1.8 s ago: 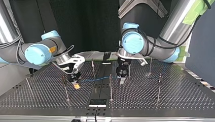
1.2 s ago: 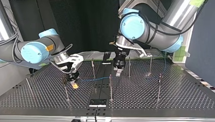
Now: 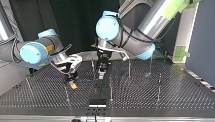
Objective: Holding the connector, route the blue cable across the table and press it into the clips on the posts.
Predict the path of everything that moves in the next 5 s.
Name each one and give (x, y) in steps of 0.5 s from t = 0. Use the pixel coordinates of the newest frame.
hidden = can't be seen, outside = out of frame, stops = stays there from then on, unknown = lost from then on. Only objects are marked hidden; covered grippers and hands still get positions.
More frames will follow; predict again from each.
blue cable with connector: (122, 71) (122, 71) (122, 72) (122, 72) (122, 71) (123, 69) (123, 68) (123, 66) stops
robot's left gripper: (101, 76) (97, 79) (96, 83) (97, 85) (100, 81) (100, 78) (100, 72) (100, 63) (101, 58) (102, 51) (101, 54)
robot's right gripper: (76, 83) (76, 83) (76, 83) (76, 83) (77, 81) (80, 75) (81, 68) (82, 61) (82, 58) (82, 56) (80, 57)

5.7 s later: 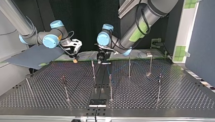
blue cable with connector: (120, 67) (119, 68) (117, 68) (117, 68) (116, 68) (115, 68) stops
robot's left gripper: (99, 63) (101, 68) (103, 70) (103, 68) (99, 64) (97, 58) (88, 53) (84, 53) (81, 60) (83, 61) (82, 63)
robot's right gripper: (77, 59) (74, 60) (69, 63) (68, 64) (66, 64) (65, 64) (64, 64) stops

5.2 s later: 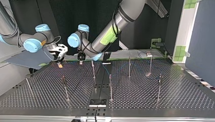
blue cable with connector: (114, 68) (113, 68) (111, 68) (109, 69) (108, 70) (106, 71) (106, 71) stops
robot's left gripper: (81, 63) (81, 63) (78, 66) (73, 67) (75, 69) (73, 74) (71, 76) (75, 81) (78, 85) (78, 86) (75, 81)
robot's right gripper: (63, 64) (62, 64) (58, 69) (55, 72) (51, 76) (49, 78) (47, 80) (49, 79) (45, 82) (43, 83) (43, 83)

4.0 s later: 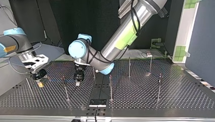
robot's left gripper: (78, 85) (78, 86) (75, 81) (75, 77) (75, 70) (73, 67) (78, 70) (80, 65) (81, 62) (85, 57) (89, 52)

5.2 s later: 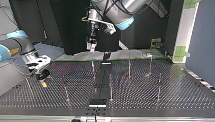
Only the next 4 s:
robot's left gripper: (91, 50) (95, 45) (99, 40) (103, 35) (108, 30) (110, 28) stops

